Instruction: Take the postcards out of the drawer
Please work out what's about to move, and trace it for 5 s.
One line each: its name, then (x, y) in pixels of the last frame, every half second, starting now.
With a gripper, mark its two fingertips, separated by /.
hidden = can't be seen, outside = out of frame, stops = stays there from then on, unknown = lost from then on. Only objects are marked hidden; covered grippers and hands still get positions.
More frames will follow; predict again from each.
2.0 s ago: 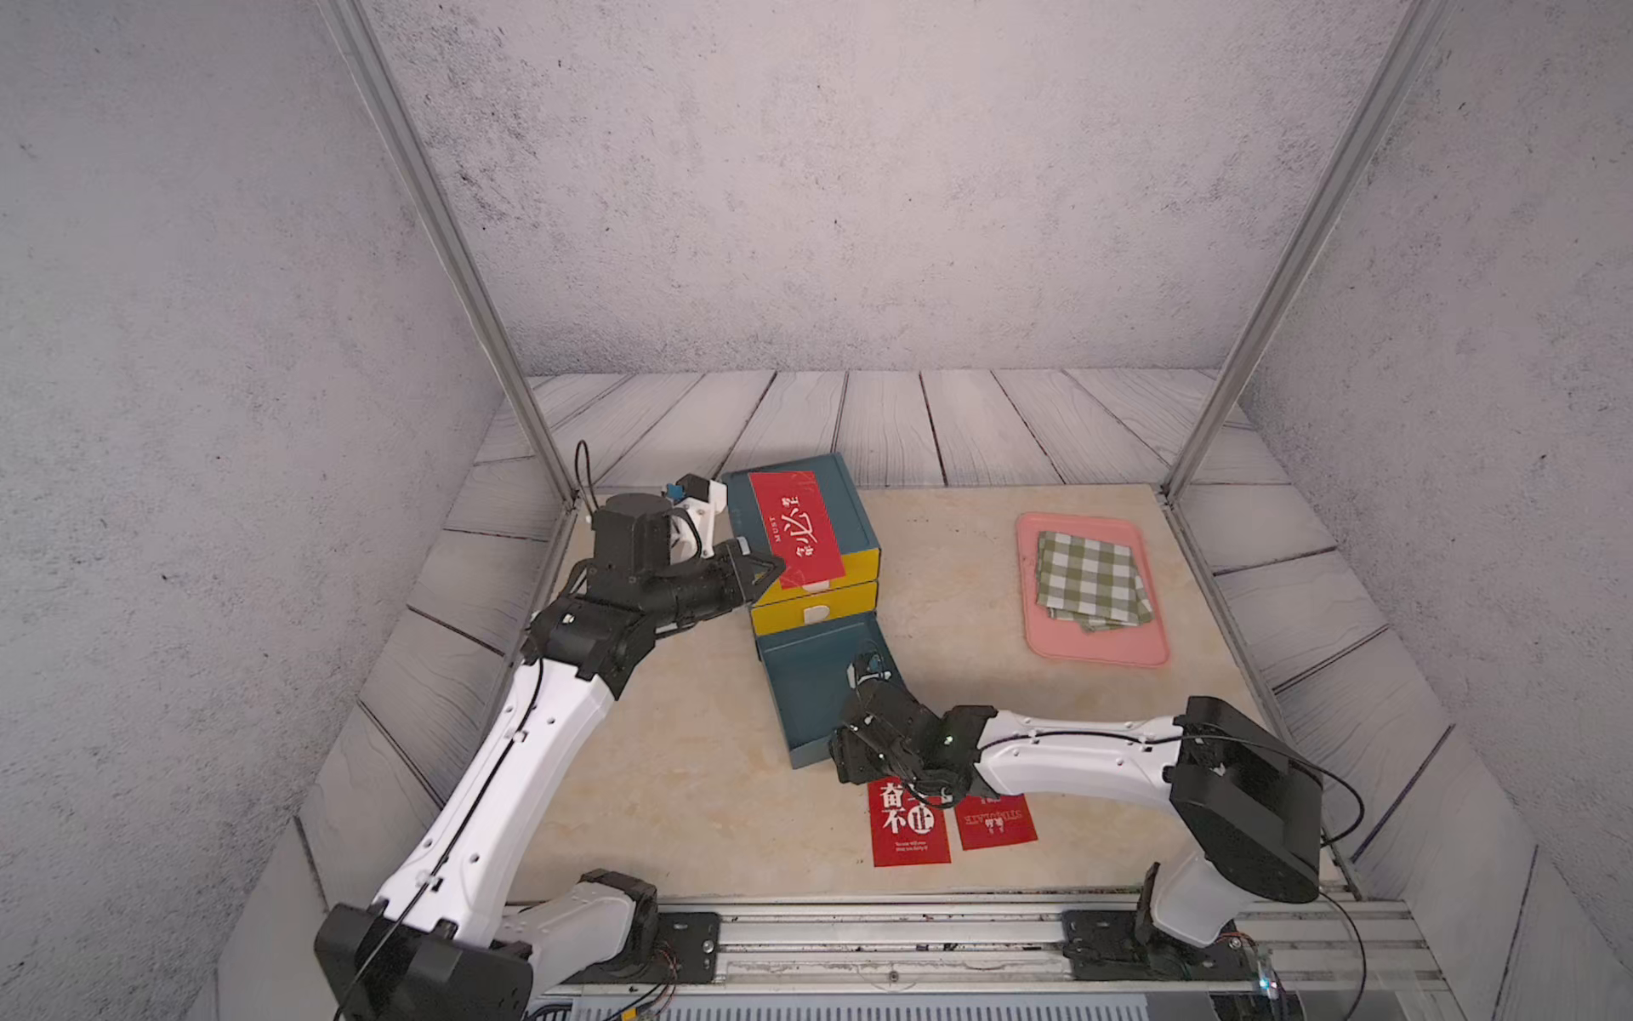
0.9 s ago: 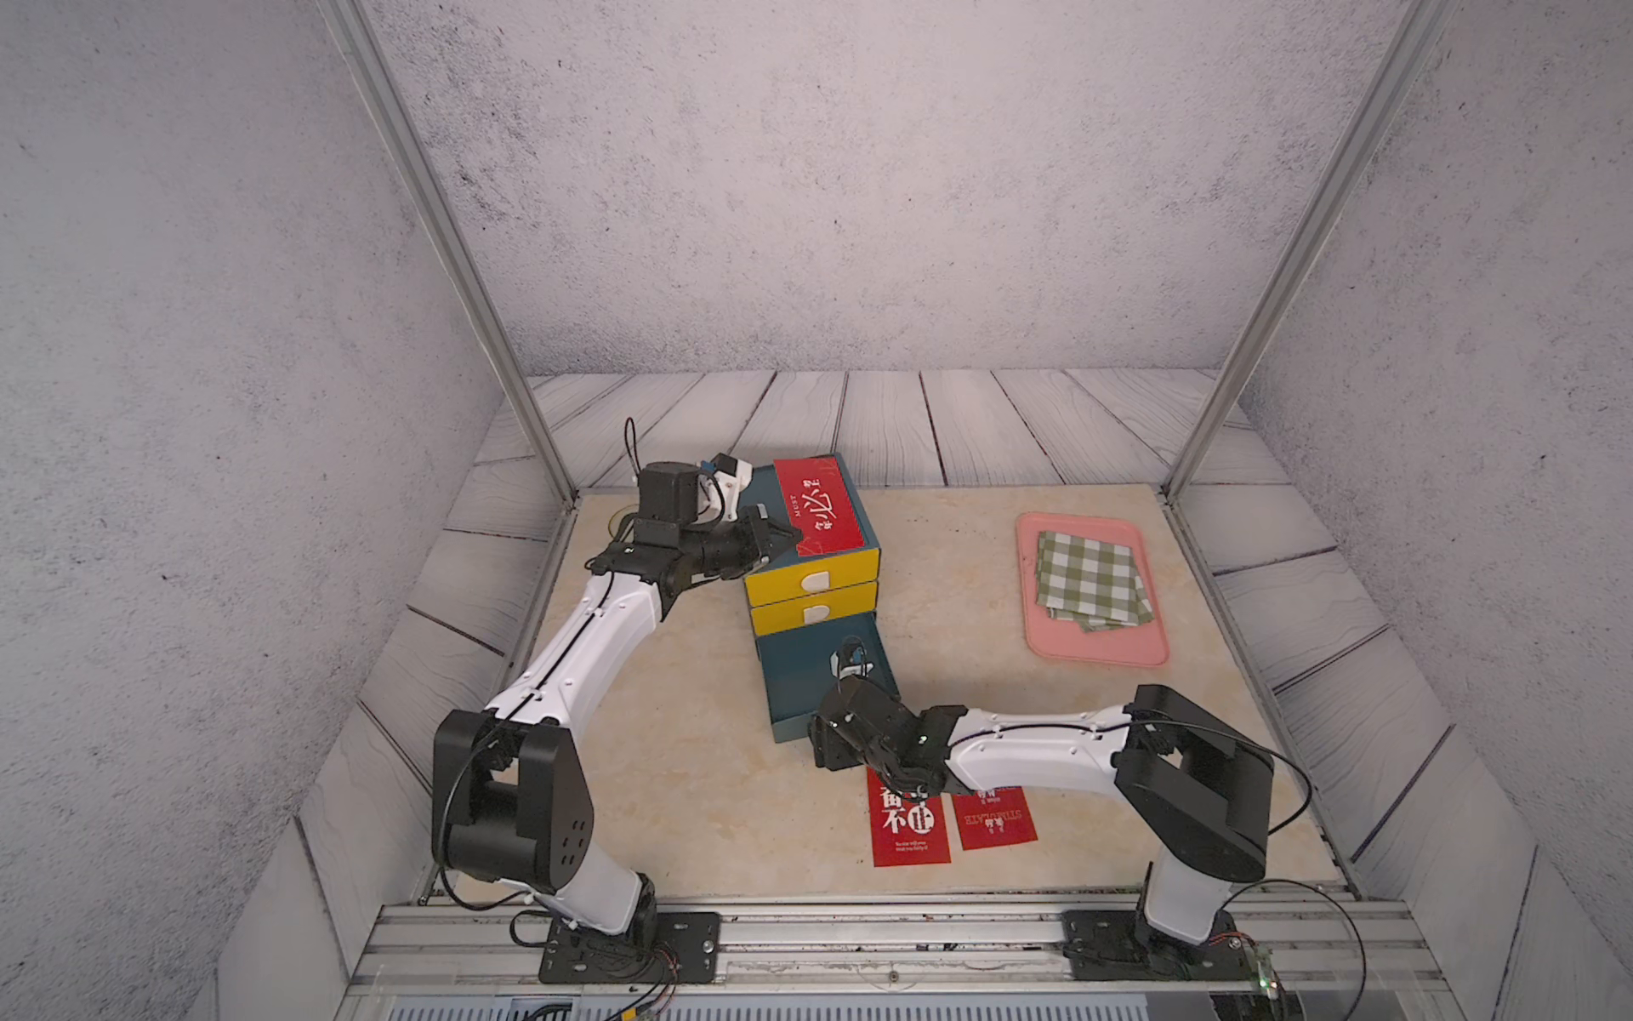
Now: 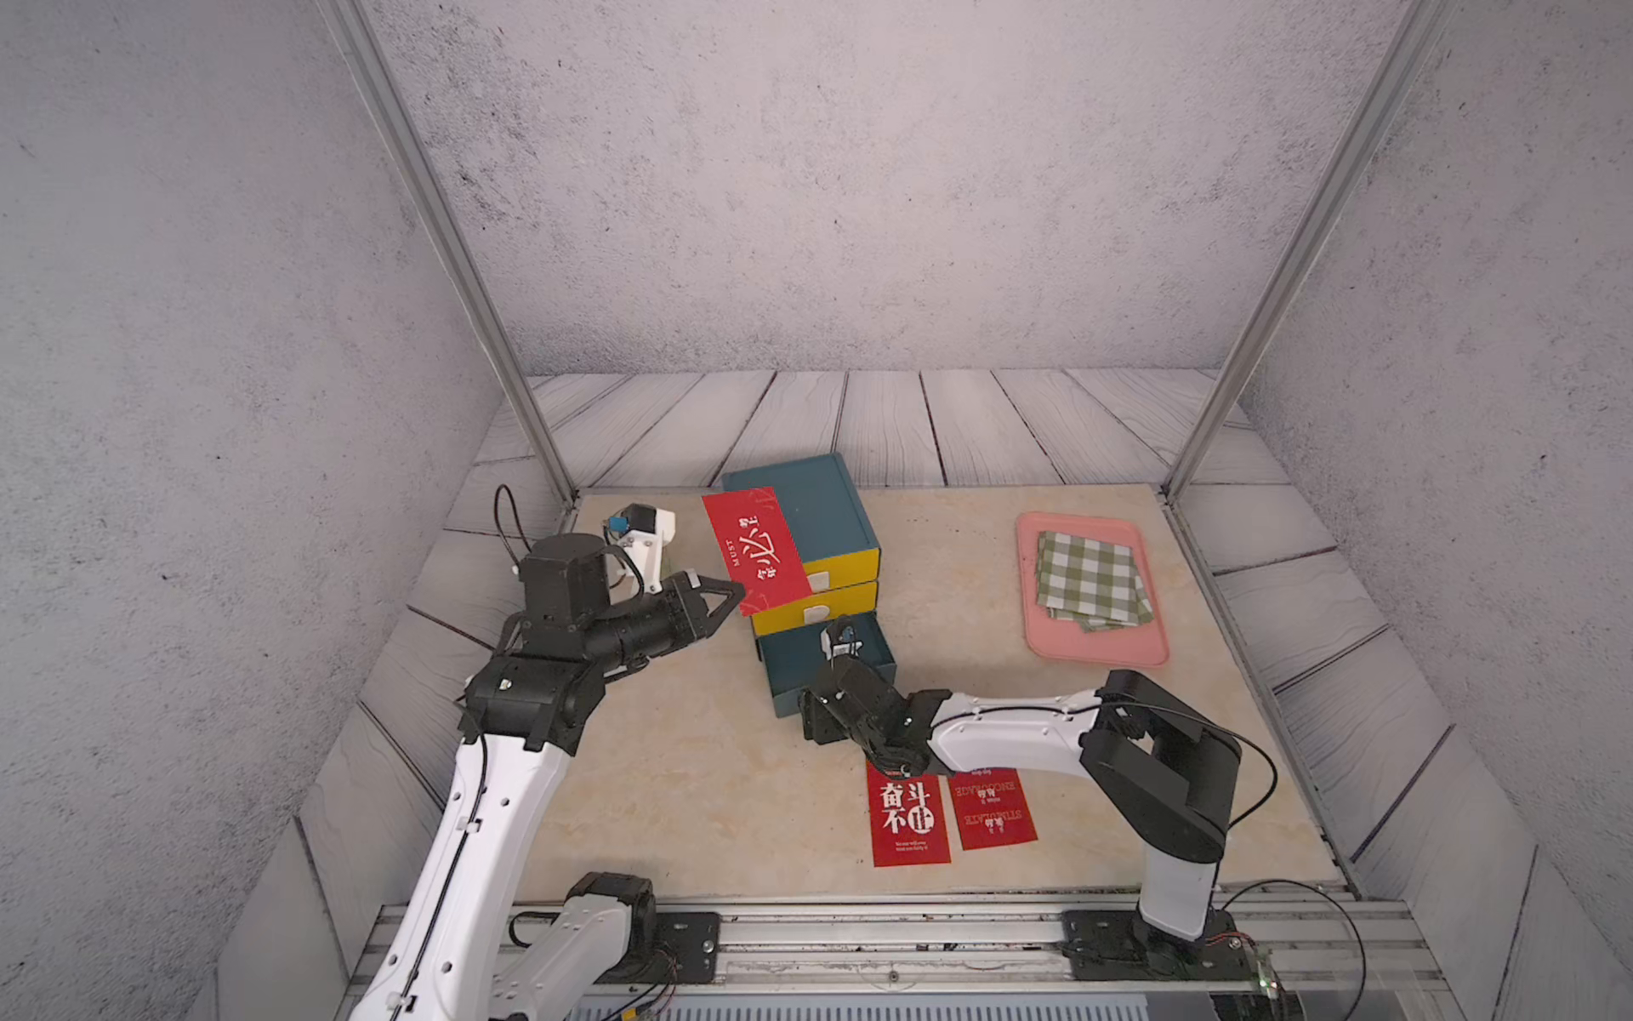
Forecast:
red postcard with white calligraphy: (755, 549) (745, 607) (735, 666) (735, 687) (737, 692) (737, 698) (738, 705) (743, 714) (748, 722) (783, 761) (805, 795)
teal drawer: (822, 646) (818, 634) (814, 623) (811, 615) (809, 607) stops
robot's left gripper: (739, 589)/(740, 589) (725, 658)/(726, 658) (718, 703)/(719, 702) (718, 719)/(719, 719) (719, 725)/(720, 724) (721, 733)/(722, 733) (722, 739)/(723, 738) (723, 741)/(723, 741) (731, 753)/(732, 752) (766, 788)/(767, 787) (786, 820)/(787, 820)
robot's right gripper: (801, 698)/(843, 689) (799, 692)/(840, 684) (797, 675)/(838, 669) (792, 669)/(829, 665) (793, 657)/(826, 655) (795, 652)/(825, 652) (794, 650)/(823, 651) (793, 650)/(826, 651) (829, 668)/(867, 668) (892, 666)/(931, 668) (928, 673)/(969, 677)

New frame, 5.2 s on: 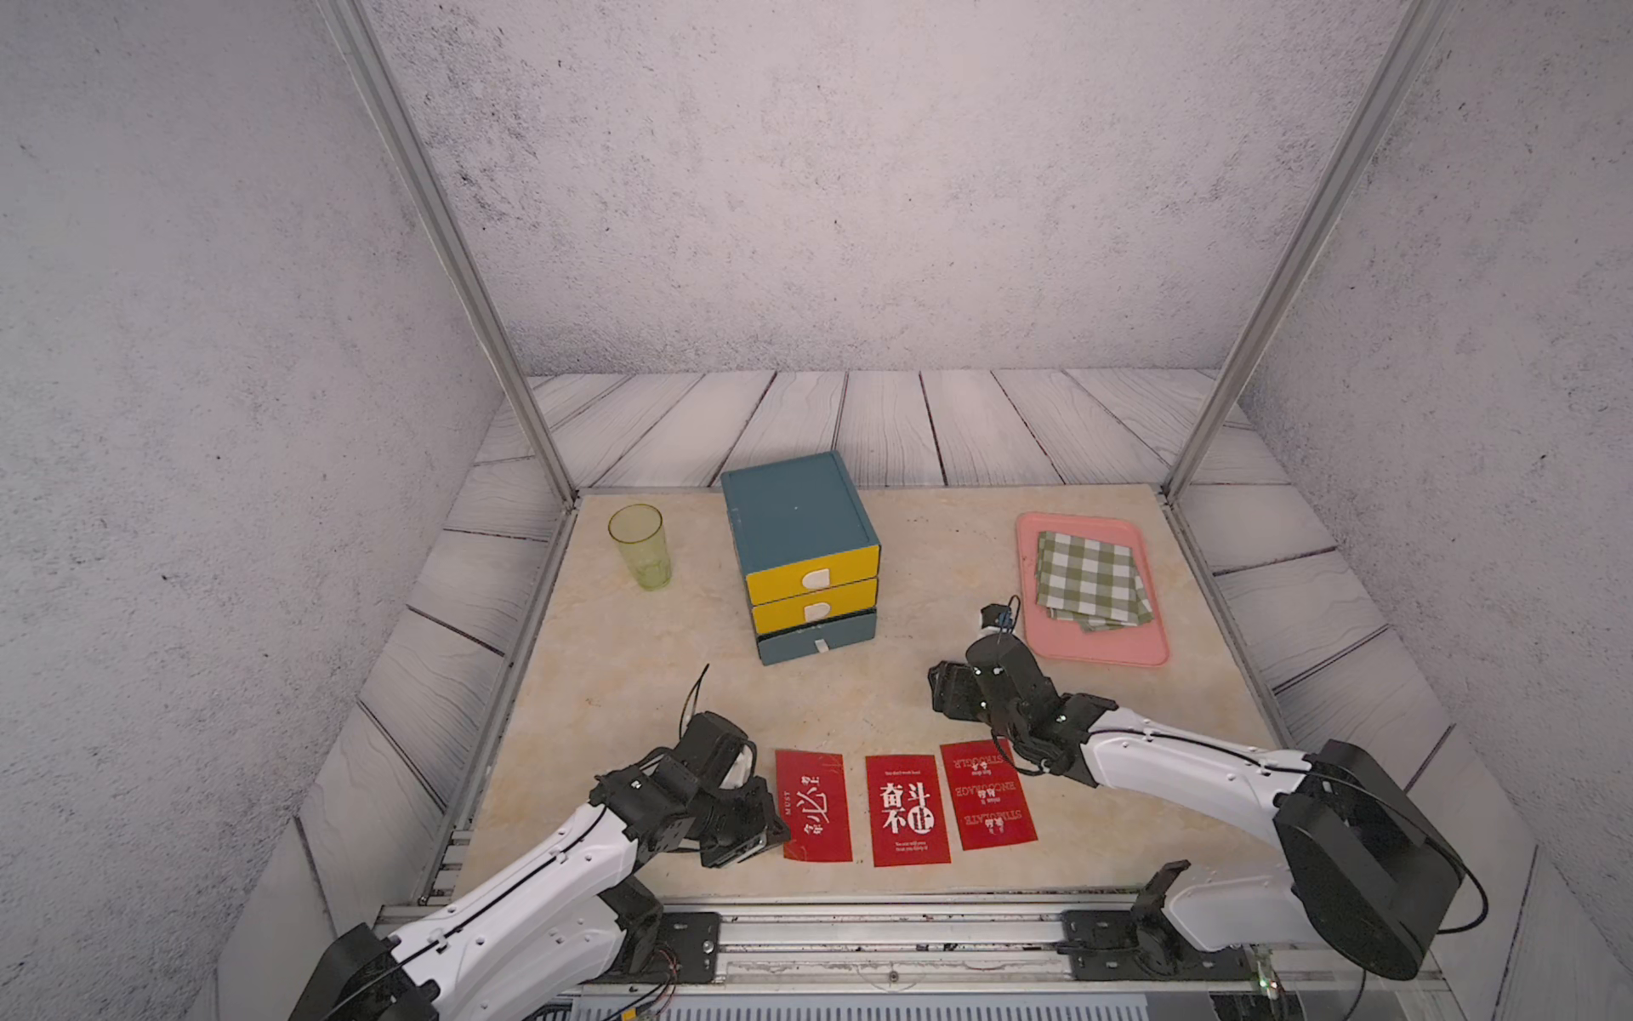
robot's left gripper: (785, 837)/(787, 835) (782, 849)/(790, 845) (772, 846)/(787, 839) (775, 820)/(794, 814) (774, 805)/(795, 798) (782, 798)/(803, 791) (789, 735)/(817, 727) (765, 553)/(794, 547) (780, 542)/(806, 536) (785, 545)/(810, 539) (723, 523)/(775, 510)
robot's right gripper: (932, 673)/(973, 677) (931, 673)/(971, 678) (931, 675)/(972, 680) (932, 677)/(973, 681) (933, 678)/(973, 684) (933, 678)/(974, 684) (930, 679)/(970, 684) (886, 668)/(907, 676) (850, 640)/(864, 651) (837, 630)/(850, 641) (860, 637)/(878, 647)

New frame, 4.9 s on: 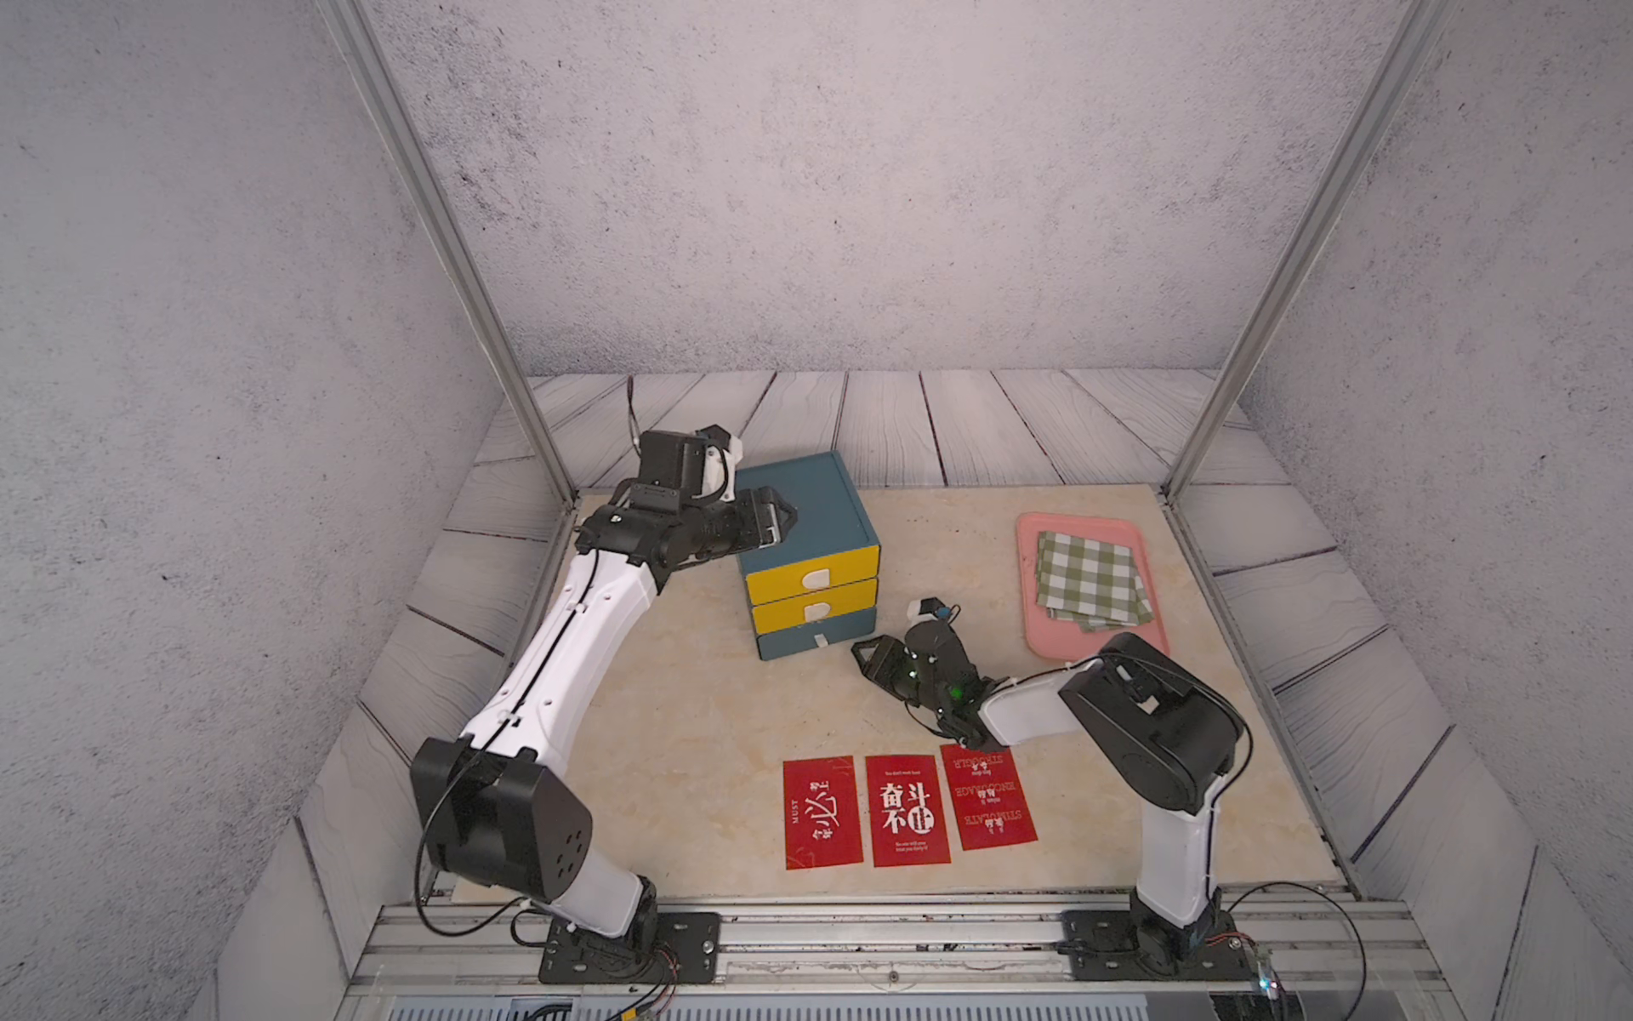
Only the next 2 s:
robot's left gripper: (754, 525)/(793, 515) (633, 611)/(693, 592) (595, 666)/(659, 650) (621, 639)/(681, 634) (623, 627)/(683, 623)
robot's right gripper: (854, 647)/(869, 658) (980, 587)/(1018, 599) (1067, 638)/(1132, 645) (1071, 628)/(1135, 635) (1071, 621)/(1135, 627)

